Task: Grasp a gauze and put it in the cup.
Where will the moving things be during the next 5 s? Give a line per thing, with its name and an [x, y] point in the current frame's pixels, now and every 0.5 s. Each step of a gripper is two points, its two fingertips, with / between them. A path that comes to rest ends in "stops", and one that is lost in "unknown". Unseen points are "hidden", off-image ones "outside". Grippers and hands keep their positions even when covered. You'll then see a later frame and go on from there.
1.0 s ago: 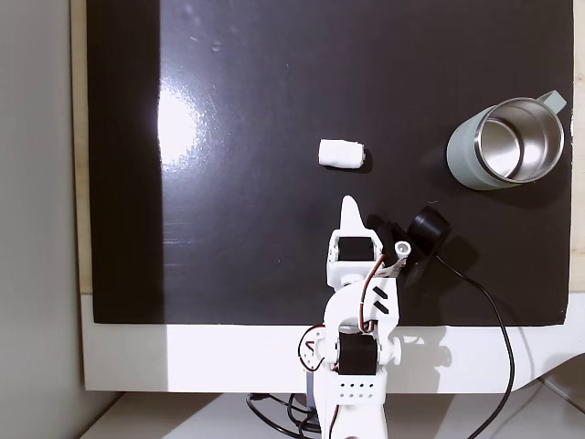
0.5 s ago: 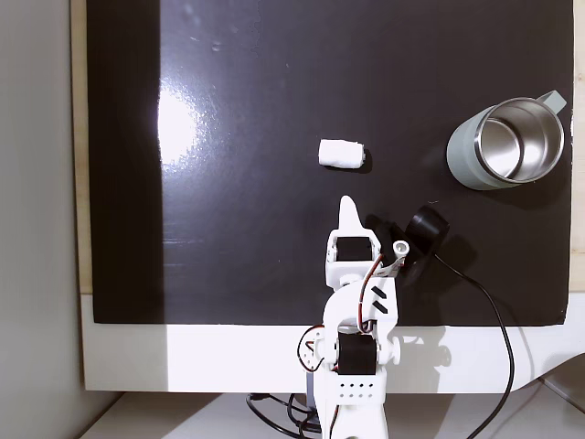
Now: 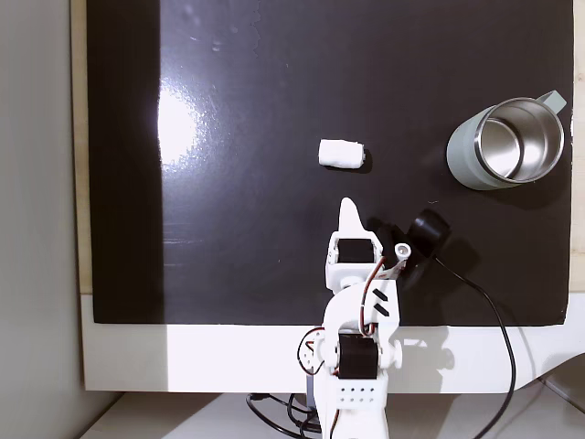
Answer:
white gauze roll: [341, 154] [341, 154] [341, 154] [341, 154] [341, 154] hidden hidden [353, 158] [421, 166] [507, 165] [514, 144]
gripper: [351, 201]/[351, 201] [349, 185]/[349, 185] [341, 195]/[355, 155] [340, 187]/[354, 147] [340, 174]/[351, 136] [339, 172]/[342, 165] [340, 172]/[343, 165] [354, 166]/[357, 158] [429, 176]/[436, 169] [508, 175]/[517, 170] [510, 153]/[518, 148]

